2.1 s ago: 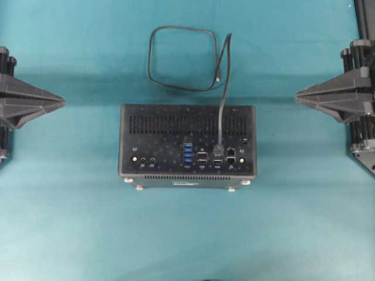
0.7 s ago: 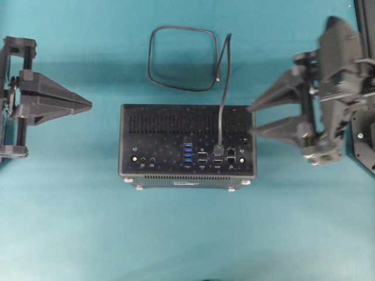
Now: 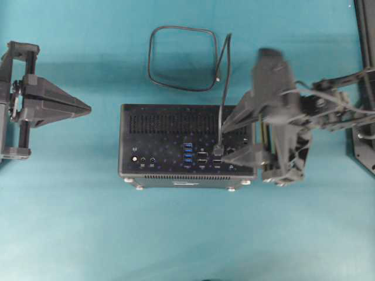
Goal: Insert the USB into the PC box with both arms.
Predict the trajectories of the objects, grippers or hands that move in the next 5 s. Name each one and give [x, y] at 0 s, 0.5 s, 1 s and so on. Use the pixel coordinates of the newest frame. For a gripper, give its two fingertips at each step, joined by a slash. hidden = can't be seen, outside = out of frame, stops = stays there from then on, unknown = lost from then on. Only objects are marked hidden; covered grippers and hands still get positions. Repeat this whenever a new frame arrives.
black USB plug: [219, 150] [219, 150] [219, 150] [217, 149] [211, 144] hidden hidden hidden hidden hidden hidden
left gripper: [91, 108]/[91, 111] [85, 110]/[85, 113] [80, 111]/[80, 114] [80, 111]/[80, 114] [80, 111]/[80, 114] [80, 112]/[80, 115] stops
right gripper: [221, 130]/[222, 159] [218, 133]/[218, 160] [215, 136]/[214, 161] [213, 147]/[213, 152] [204, 141]/[204, 146] [192, 136]/[192, 142] [189, 138]/[189, 143] [186, 139]/[186, 144] stops

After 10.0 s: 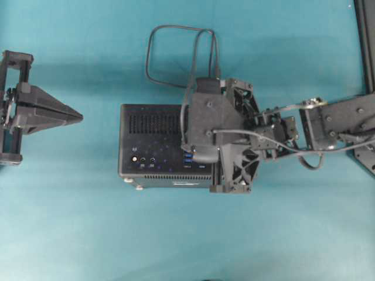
right gripper: [182, 143]/[182, 148] [183, 143]/[183, 148] [183, 143]/[183, 148] [183, 143]/[183, 148] [183, 143]/[183, 148] [182, 146]/[182, 150] [182, 148]/[182, 153] [182, 151]/[182, 156] [183, 147]/[183, 153] [184, 144]/[184, 149] [183, 143]/[183, 149]

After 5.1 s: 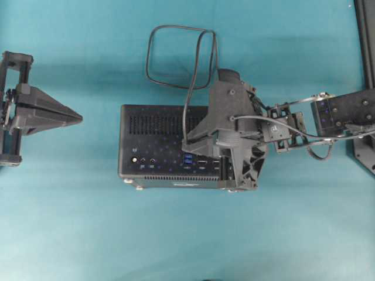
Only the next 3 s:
right gripper: [182, 143]/[182, 149] [183, 143]/[183, 149] [184, 143]/[184, 149] [189, 141]/[189, 154] [200, 134]/[199, 156] [209, 123]/[208, 146] [214, 117]/[213, 140]

